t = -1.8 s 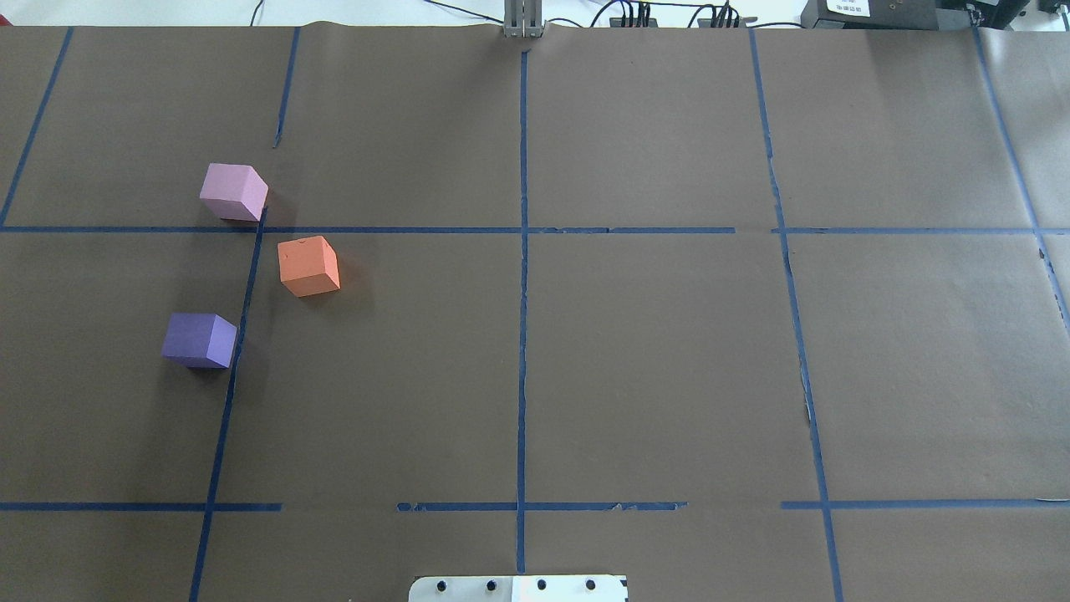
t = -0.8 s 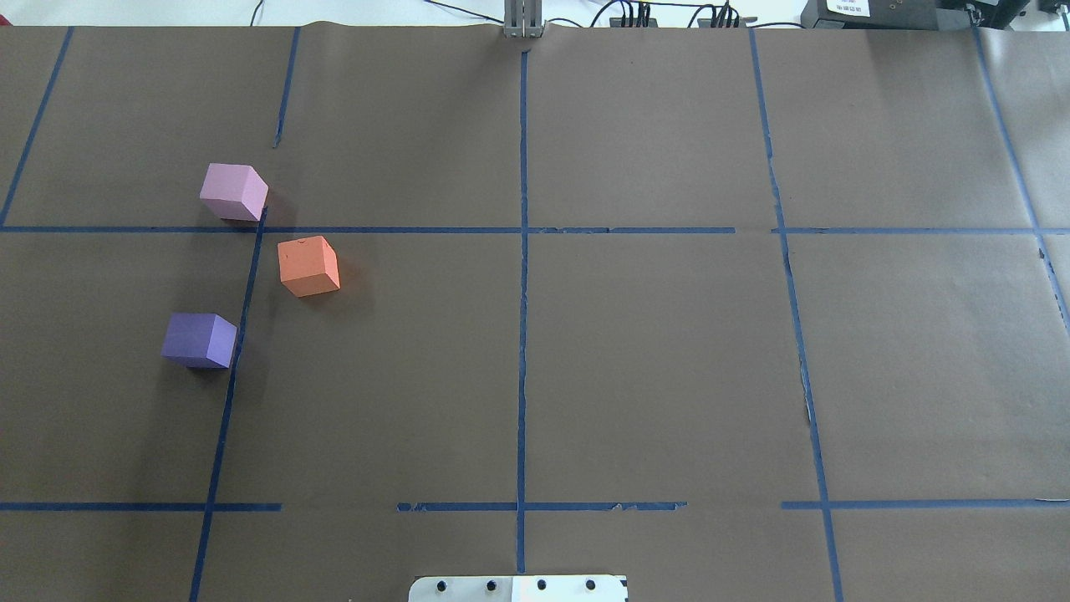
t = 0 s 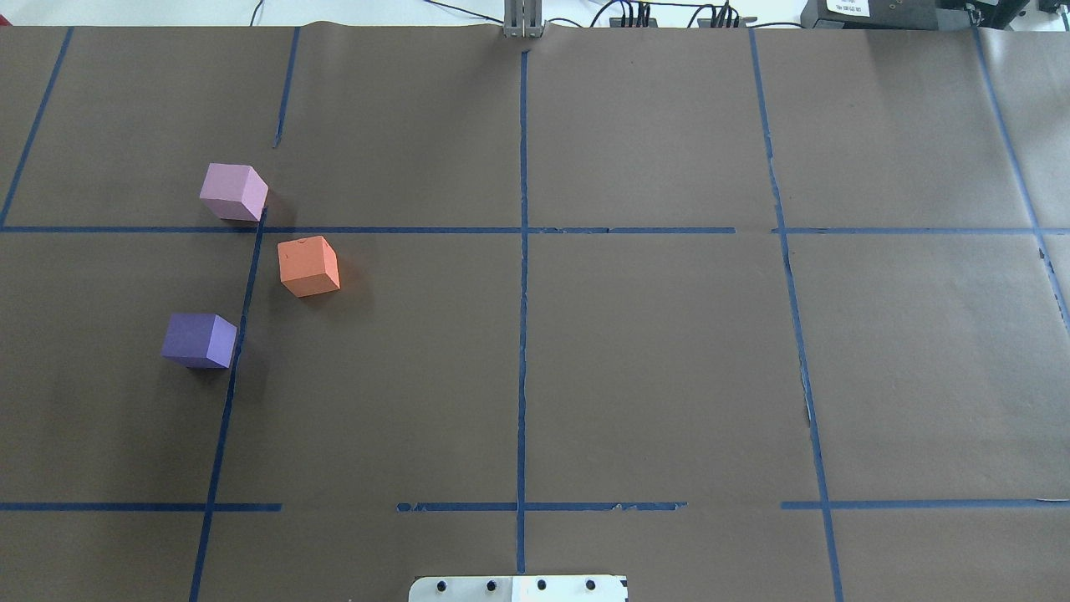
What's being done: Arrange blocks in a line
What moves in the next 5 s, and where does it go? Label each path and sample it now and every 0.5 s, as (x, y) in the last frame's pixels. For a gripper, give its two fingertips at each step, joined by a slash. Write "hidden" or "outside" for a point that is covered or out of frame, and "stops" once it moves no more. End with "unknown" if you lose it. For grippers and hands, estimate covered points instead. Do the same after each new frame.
orange block: (309, 266) (309, 266) (309, 266) (309, 266) (309, 266) (309, 266) (310, 266) (311, 267) (297, 251) (252, 234) (206, 238)
robot's left gripper: outside outside/(8, 193) (128, 201)/(192, 195) (226, 235)/(289, 228) (252, 245)/(314, 235) (265, 256)/(326, 245) (275, 266)/(334, 255) (283, 275)/(336, 266) (289, 271)/(327, 264) (237, 230)/(278, 228) (182, 244)/(222, 247)

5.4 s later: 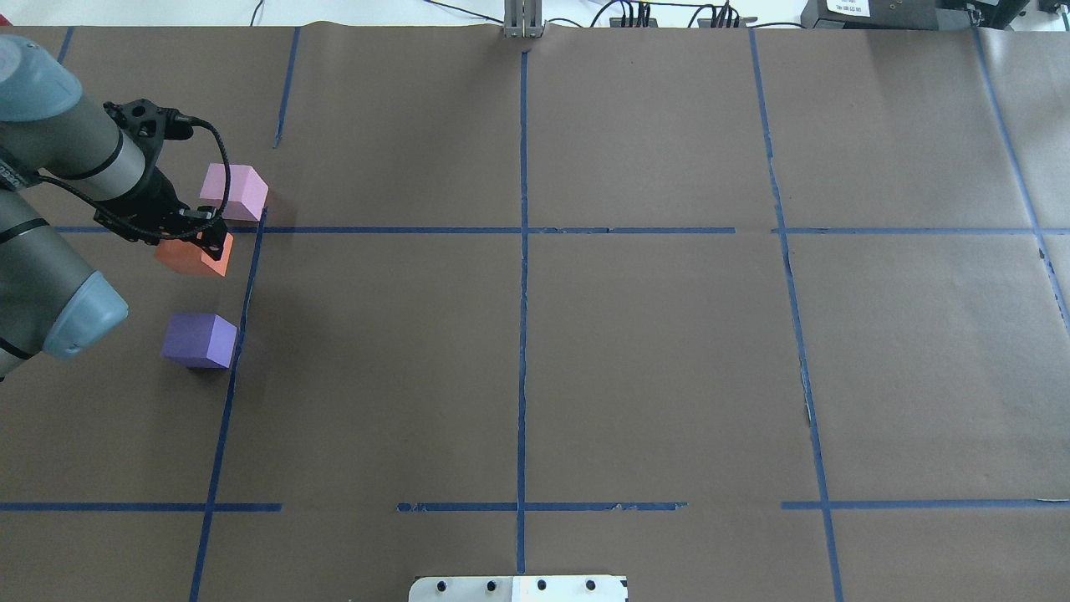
orange block: (194, 247) (198, 249) (203, 249) (206, 249) (209, 249) (210, 251) stops
robot's left gripper: (177, 251)/(216, 254) (181, 253)/(220, 257) (185, 254)/(222, 257) (189, 253)/(227, 256) (192, 254)/(229, 257) (194, 255)/(231, 258) (195, 257)/(231, 260) (194, 259)/(236, 263) (188, 259)/(241, 263) (181, 252)/(239, 258) (166, 231)/(226, 236)

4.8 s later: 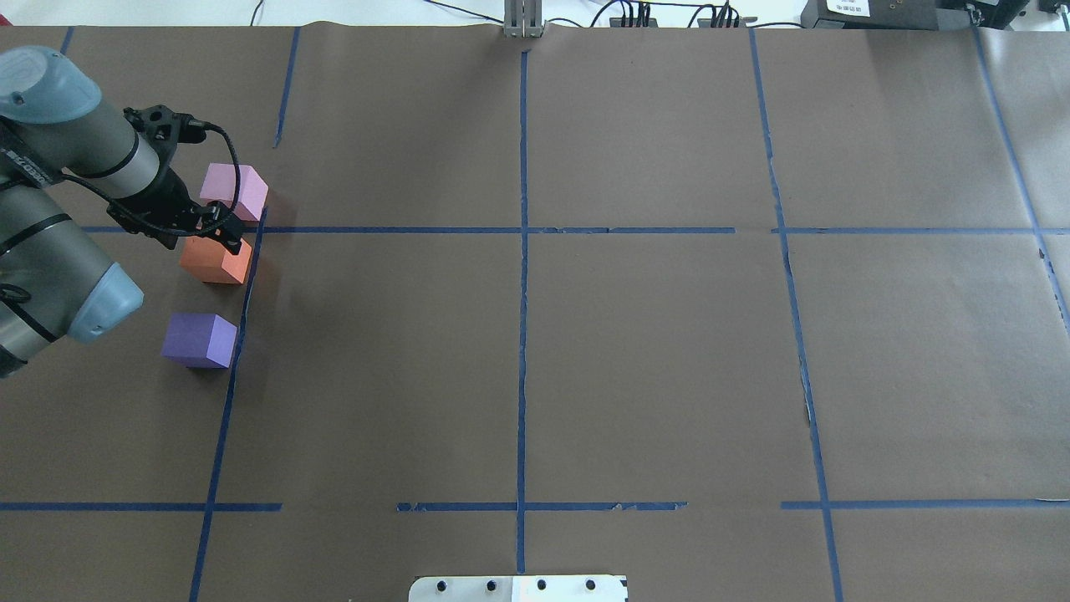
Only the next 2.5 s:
robot's left gripper: (176, 243)/(234, 249) (132, 206)/(196, 210) outside/(35, 169) outside outside outside

